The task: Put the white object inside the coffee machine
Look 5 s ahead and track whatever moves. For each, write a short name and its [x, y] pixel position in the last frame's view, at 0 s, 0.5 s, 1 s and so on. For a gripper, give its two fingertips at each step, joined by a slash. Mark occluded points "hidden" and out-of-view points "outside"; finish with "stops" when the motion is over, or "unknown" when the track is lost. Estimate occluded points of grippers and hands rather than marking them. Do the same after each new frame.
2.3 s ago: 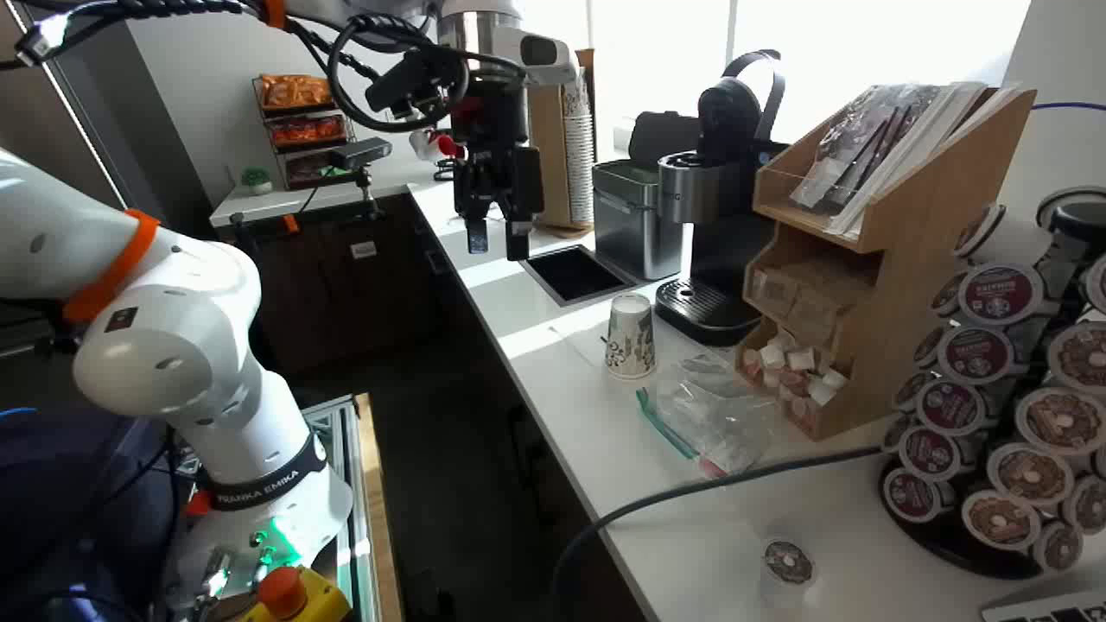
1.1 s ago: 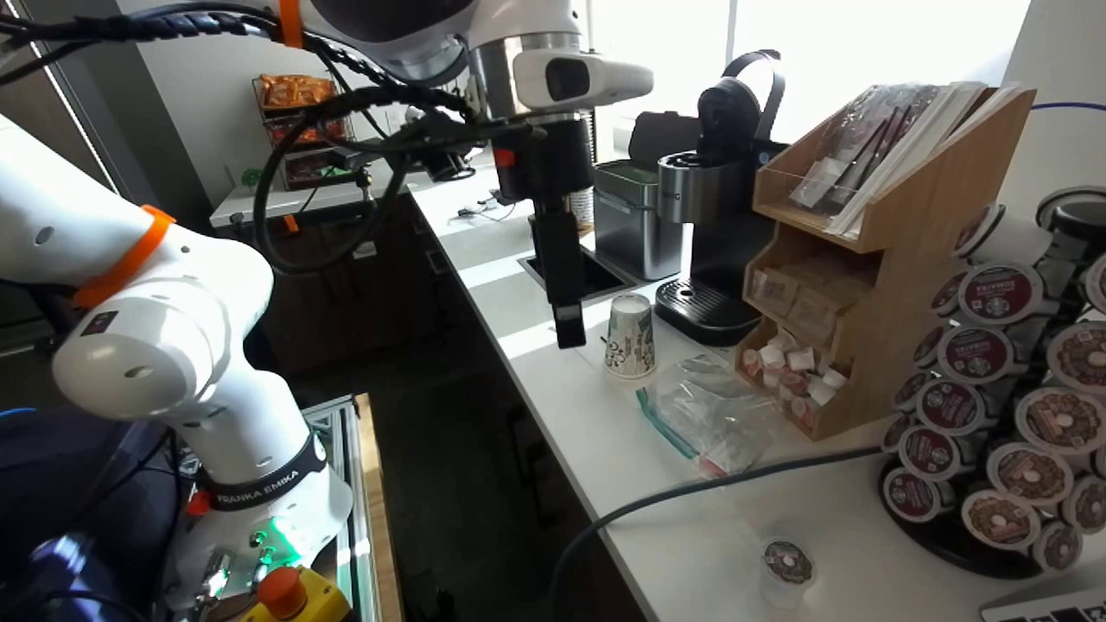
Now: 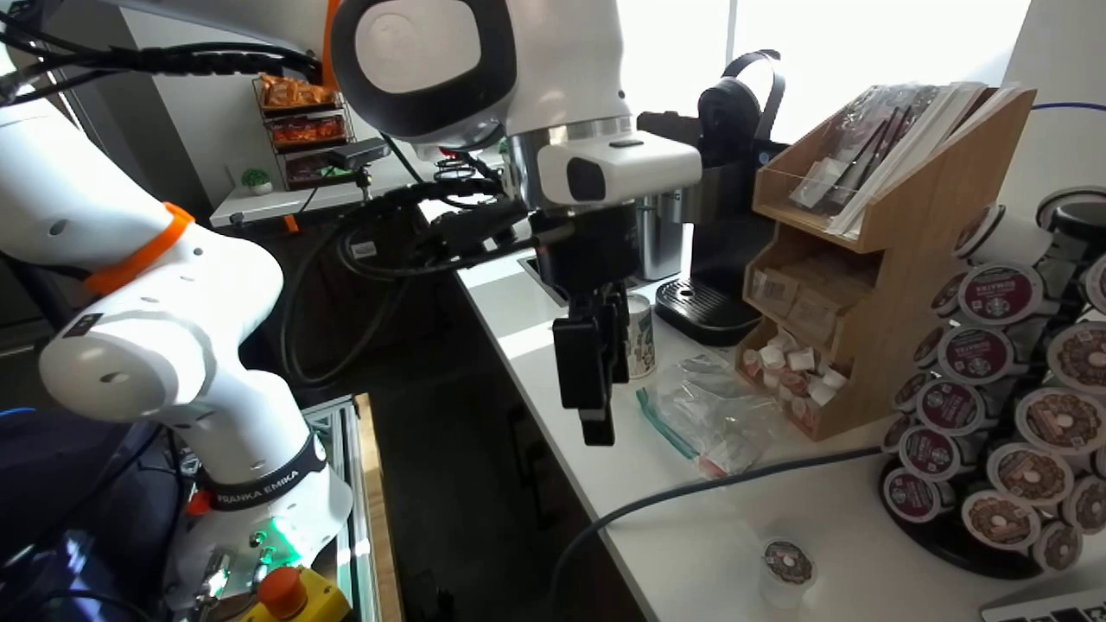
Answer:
gripper: [603, 441]/[617, 385] [627, 519]/[649, 444] [678, 561]/[699, 472] [699, 584]/[717, 491] [714, 592]/[729, 498] [731, 606]/[738, 511] [759, 608]/[755, 513] [785, 612]/[772, 521] [795, 615]/[781, 534] [797, 607]/[785, 545] [802, 596]/[790, 543]

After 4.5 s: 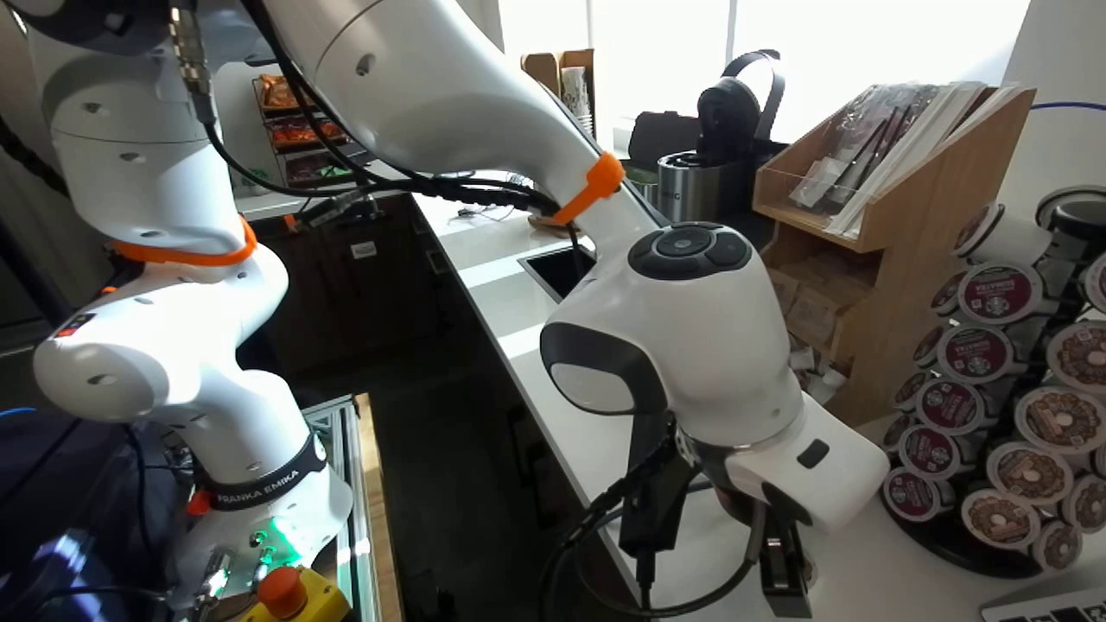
white coffee pod: [788, 572] [791, 570] [787, 501] [772, 422] [729, 342] [715, 319] [717, 294] [719, 247] [708, 207] [695, 168] [687, 149]
gripper: [797, 608]/[784, 544] [801, 597]/[789, 544] [813, 551]/[797, 501] [790, 429]/[768, 392] [738, 341]/[715, 315] [731, 323]/[708, 300] [732, 315]/[708, 292] [737, 248]/[711, 232] [726, 193]/[700, 182] [712, 158]/[685, 151] [704, 143]/[676, 137]

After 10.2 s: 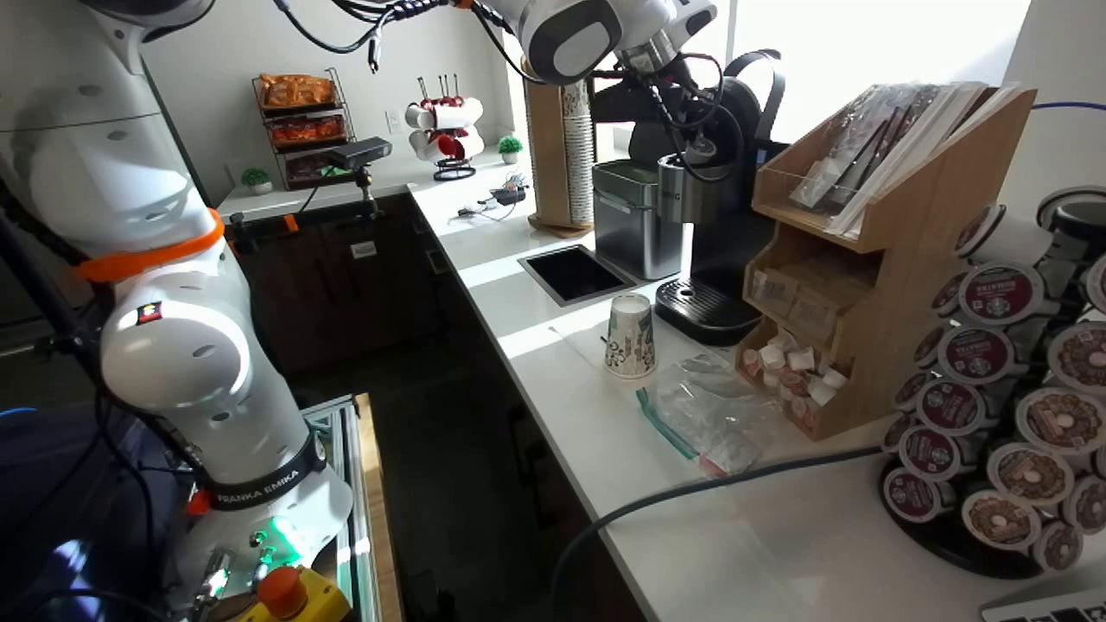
gripper: [693, 138]/[692, 138] [694, 137]/[692, 137] [691, 132]/[689, 133] [686, 136]/[685, 137] [679, 137]/[677, 138] [675, 140]/[674, 141] [677, 141]/[675, 142] [681, 147]/[679, 148] [683, 149]/[681, 150] [694, 137]/[665, 147] [708, 123]/[659, 136]

